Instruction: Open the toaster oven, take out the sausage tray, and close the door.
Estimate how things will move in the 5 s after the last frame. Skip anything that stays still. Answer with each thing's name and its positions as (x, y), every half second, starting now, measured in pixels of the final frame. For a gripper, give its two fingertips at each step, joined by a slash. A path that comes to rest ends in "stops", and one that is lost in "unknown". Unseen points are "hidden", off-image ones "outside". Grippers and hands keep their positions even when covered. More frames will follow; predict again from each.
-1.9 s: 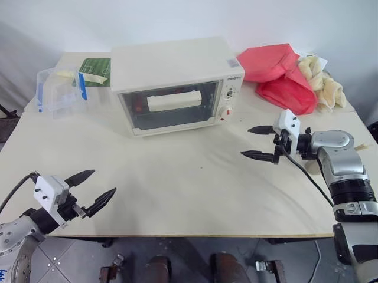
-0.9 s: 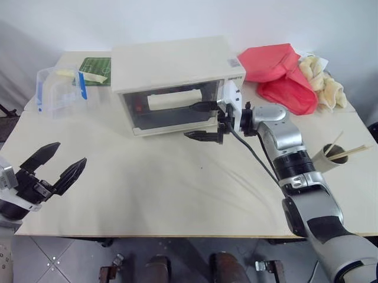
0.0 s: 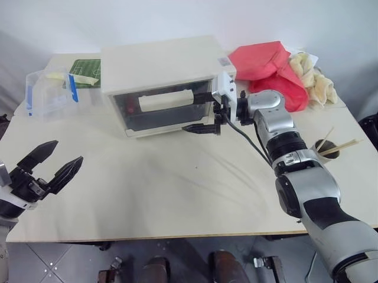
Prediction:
glass oven door with white handle: (165, 110) (162, 119) (164, 124) (166, 130) (169, 137) (171, 146) (171, 151) stops
left gripper: (58, 140)/(83, 156) (48, 127)/(72, 140) (81, 127)/(96, 136) (113, 127)/(120, 132) (129, 132)/(132, 135) (137, 149)/(139, 151) (136, 152)/(139, 153) (121, 138)/(129, 142) (102, 132)/(123, 141) (92, 130)/(117, 140) (86, 128)/(111, 136)
right gripper: (184, 99)/(181, 129) (185, 114)/(188, 146) (189, 123)/(191, 155) (193, 133)/(195, 163) (210, 145)/(216, 173) (206, 131)/(212, 161) (179, 120)/(176, 146) (163, 117)/(159, 135) (163, 103)/(158, 126) (164, 99)/(158, 121) (164, 105)/(161, 119)

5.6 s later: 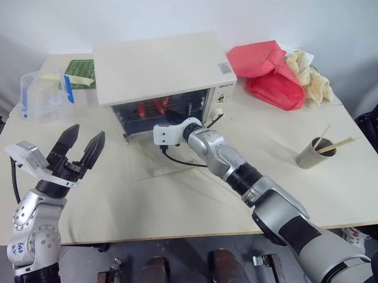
glass oven door with white handle: (170, 154) (168, 153) (165, 153) (162, 152) (161, 150) (161, 150) (162, 149) (164, 148) (165, 147) stops
metal baking tray: (161, 106) (158, 101) (155, 101) (154, 101) (154, 102) (155, 106) (157, 109) (159, 111) (161, 113) (164, 115) (164, 116)
red sausage: (141, 108) (139, 104) (137, 103) (136, 103) (136, 103) (138, 108) (139, 111) (142, 113) (144, 116) (147, 118) (150, 120)
red sausage: (158, 106) (155, 101) (152, 101) (151, 101) (152, 103) (153, 107) (155, 110) (157, 112) (159, 114) (162, 116) (164, 117)
red sausage: (166, 99) (165, 95) (163, 94) (162, 94) (165, 94) (167, 100) (169, 103) (171, 105) (174, 107) stops
left gripper: (79, 124)/(104, 131) (97, 126)/(118, 136) (109, 120)/(126, 132) (116, 114)/(132, 126) (115, 110)/(131, 121) (115, 110)/(132, 121) (114, 108)/(131, 120) (113, 107)/(129, 118) (112, 106)/(126, 116) (116, 106)/(130, 117) (116, 107)/(130, 118)
right gripper: (165, 111)/(165, 116) (163, 108)/(163, 112) (160, 108)/(160, 111) (159, 108)/(159, 112) (159, 111)/(159, 114) (161, 117)/(161, 120) (164, 121)/(164, 123) (166, 123)/(166, 126) (168, 126)/(169, 129) (172, 127)/(173, 130) (175, 129)/(176, 131)

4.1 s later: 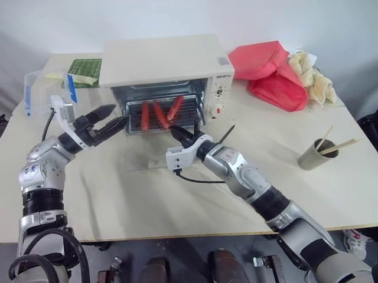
metal baking tray: (163, 114) (164, 115) (165, 117) (167, 122) (169, 123) (170, 124) (170, 125) (168, 126) (167, 128) (166, 131) (166, 136)
red sausage: (145, 116) (148, 118) (150, 121) (152, 127) (154, 128) (156, 129) (157, 130) (155, 132) (152, 134) (151, 138) (151, 144)
red sausage: (161, 115) (163, 116) (164, 118) (165, 123) (167, 124) (169, 124) (169, 126) (168, 127) (165, 130) (163, 134) (163, 139)
red sausage: (175, 108) (175, 108) (176, 108) (176, 112) (178, 113) (180, 113) (181, 114) (182, 117) (182, 122) (182, 127) (181, 132)
left gripper: (116, 105)/(129, 116) (116, 106)/(130, 117) (115, 111)/(129, 121) (123, 124)/(130, 128) (125, 130)/(128, 137) (121, 131)/(125, 142) (127, 131)/(128, 141) (134, 134)/(132, 142) (138, 135)/(134, 142) (138, 136)/(135, 142) (138, 141)/(135, 146)
right gripper: (170, 126)/(171, 129) (173, 127)/(174, 130) (176, 130)/(176, 132) (178, 134)/(178, 136) (181, 134)/(181, 136) (183, 135)/(183, 137) (183, 137)/(184, 139) (182, 140)/(183, 142) (180, 142)/(181, 145) (179, 146)/(180, 148) (179, 151)/(181, 154)

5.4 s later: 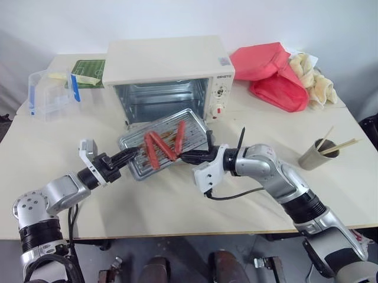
white toaster oven: (168, 81) (168, 81) (168, 81) (173, 82) (175, 82) (175, 82) (173, 82) stops
glass oven door with white handle: (168, 145) (168, 145) (168, 145) (172, 144) (174, 143) (174, 143) (172, 143) (171, 138) (168, 126) (168, 113) (167, 103)
metal baking tray: (165, 144) (164, 146) (167, 153) (157, 161) (141, 166) (115, 179) (88, 188) (67, 192) (70, 191) (99, 184) (135, 175)
red sausage: (151, 152) (151, 154) (154, 161) (146, 172) (132, 180) (108, 194) (83, 205) (62, 210) (65, 208) (90, 197) (121, 185)
red sausage: (163, 146) (161, 147) (165, 154) (156, 163) (141, 169) (117, 181) (90, 190) (69, 195) (72, 194) (99, 185) (133, 176)
red sausage: (180, 137) (171, 138) (168, 147) (157, 154) (142, 158) (116, 171) (89, 180) (67, 185) (71, 184) (99, 175) (136, 167)
left gripper: (139, 149)/(137, 153) (140, 154)/(138, 157) (143, 160)/(141, 163) (133, 173)/(132, 177) (116, 183)/(116, 187) (93, 199)/(94, 203) (69, 211)/(71, 214) (49, 218)/(51, 221) (51, 215)/(53, 218) (76, 201)/(78, 205) (108, 184)/(108, 188)
right gripper: (179, 155)/(181, 158) (177, 141)/(181, 157) (179, 131)/(187, 163) (197, 134)/(205, 159) (214, 139)/(217, 148) (213, 142)/(214, 144) (213, 148)/(213, 150) (205, 148)/(206, 149) (199, 133)/(200, 135) (196, 115)/(197, 117) (203, 102)/(204, 104)

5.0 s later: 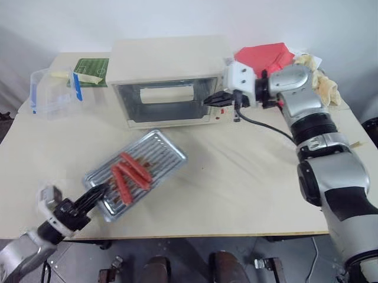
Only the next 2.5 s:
metal baking tray: (135, 175) (173, 171) (181, 171) (174, 172) stops
red sausage: (121, 185) (156, 176) (165, 175) (158, 174) (159, 176) (161, 175)
red sausage: (133, 176) (169, 173) (177, 173) (169, 173) stops
red sausage: (136, 167) (175, 166) (212, 164) (205, 163) (206, 164) (208, 165)
left gripper: (108, 184)/(108, 188) (146, 170)/(144, 173) (157, 165)/(154, 169) (145, 166)/(136, 173) (103, 175)/(116, 191) (76, 187)/(94, 208)
right gripper: (203, 102)/(204, 104) (234, 132)/(235, 134) (234, 138)/(234, 140) (231, 136)/(232, 137) (228, 138)/(229, 144) (232, 130)/(236, 156)

